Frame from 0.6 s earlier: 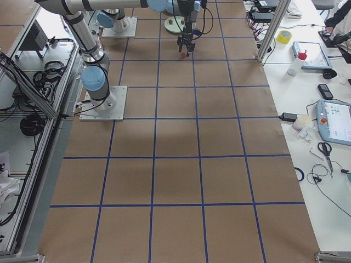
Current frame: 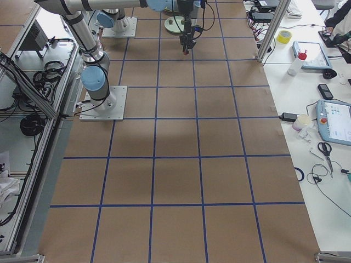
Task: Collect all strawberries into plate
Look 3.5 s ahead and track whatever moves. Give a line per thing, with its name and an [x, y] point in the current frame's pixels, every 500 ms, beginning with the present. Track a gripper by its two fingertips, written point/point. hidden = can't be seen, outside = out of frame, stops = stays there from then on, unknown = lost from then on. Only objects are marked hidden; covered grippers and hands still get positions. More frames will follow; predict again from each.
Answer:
red strawberry: [186, 52] hidden hidden hidden hidden [180, 26] stops
robot's left gripper: [185, 51]/[187, 52] [192, 31]/[194, 32] [186, 17]/[188, 20] [180, 19]/[181, 22] [185, 9]/[188, 16] outside outside outside

